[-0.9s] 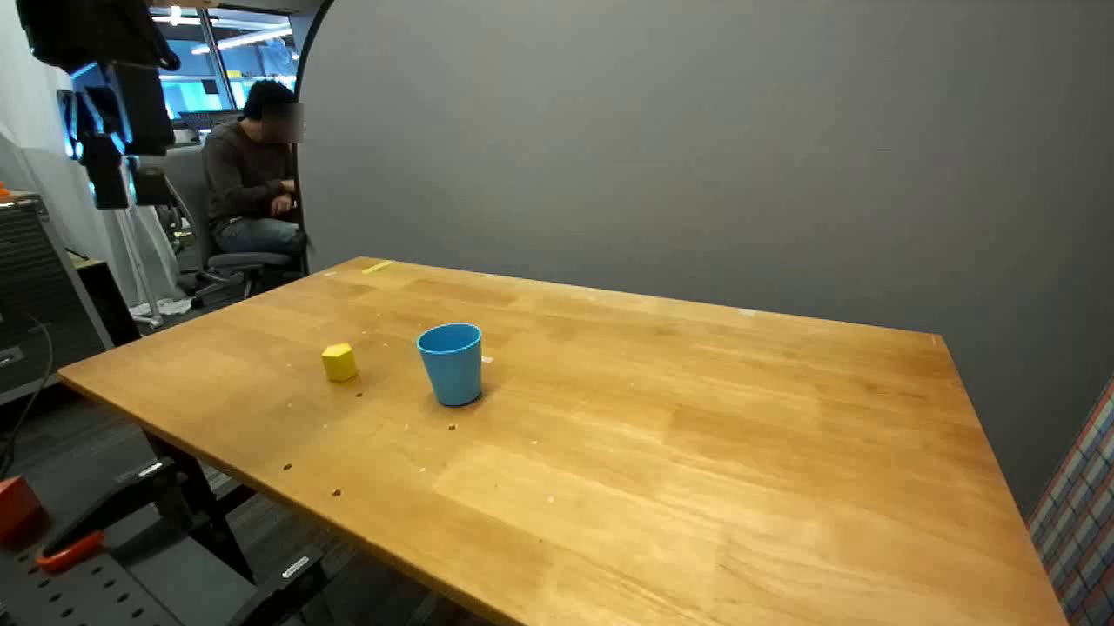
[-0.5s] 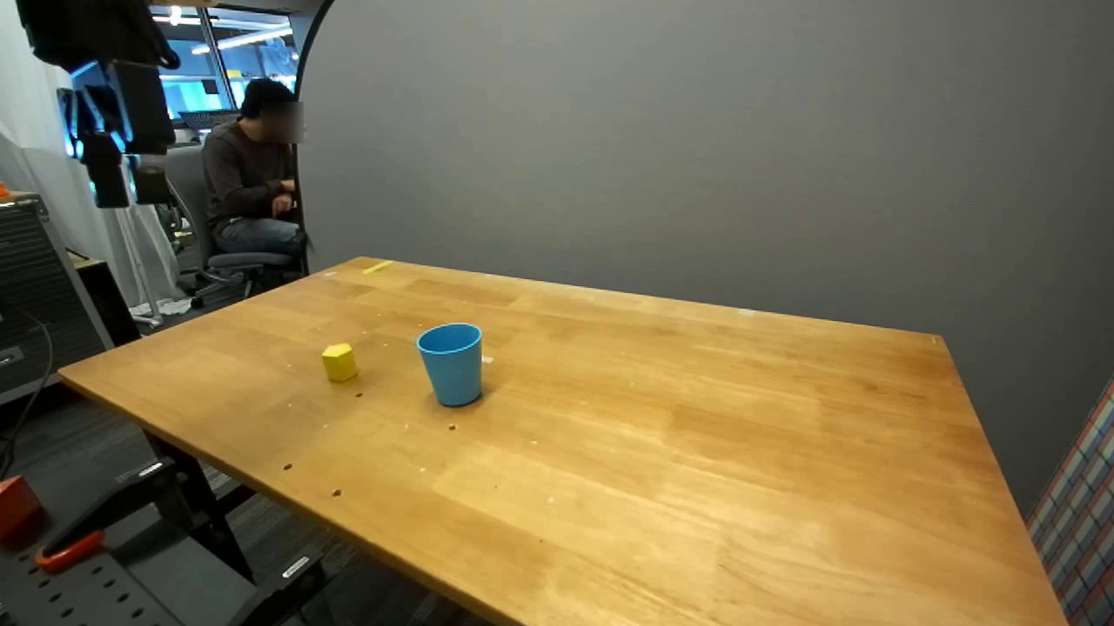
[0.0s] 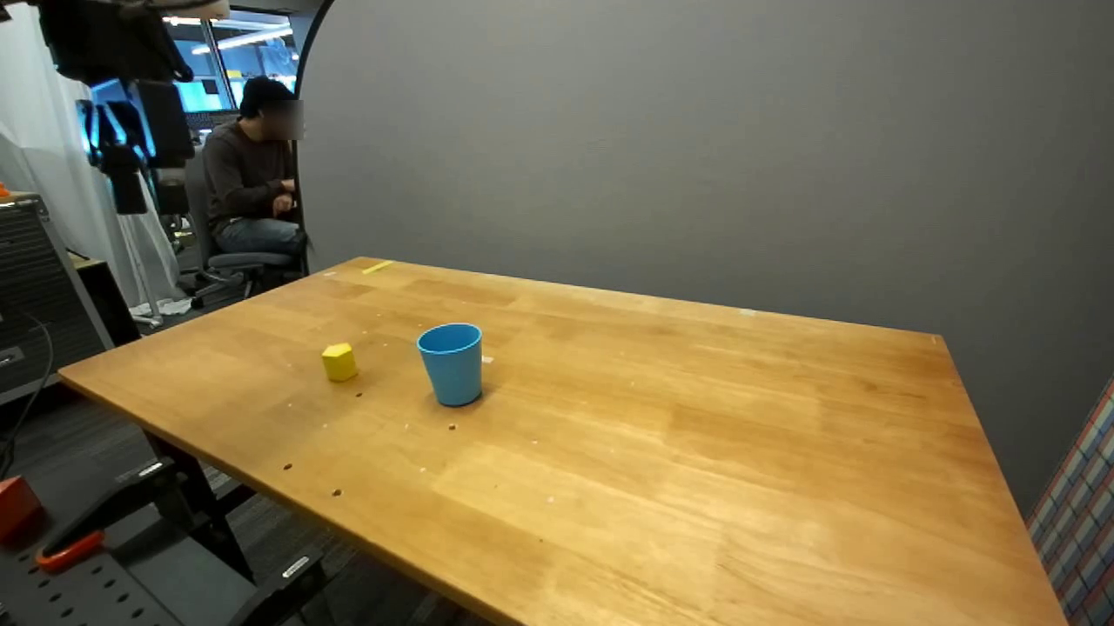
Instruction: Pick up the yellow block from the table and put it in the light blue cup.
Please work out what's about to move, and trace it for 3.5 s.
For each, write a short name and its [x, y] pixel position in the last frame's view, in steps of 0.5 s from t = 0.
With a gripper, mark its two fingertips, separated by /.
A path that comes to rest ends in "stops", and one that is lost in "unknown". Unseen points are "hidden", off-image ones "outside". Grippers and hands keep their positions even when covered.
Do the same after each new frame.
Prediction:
yellow hexagonal block: [339, 362] [339, 362] [336, 363] [332, 364] [330, 360] [344, 319] [388, 307] [422, 314]
gripper: [172, 214]/[134, 214] [218, 301]/[183, 288] [300, 354]/[272, 344] [354, 365]/[334, 355] [323, 379]/[316, 372] [339, 334]/[335, 331] [377, 314]/[379, 313] [414, 334]/[420, 331]

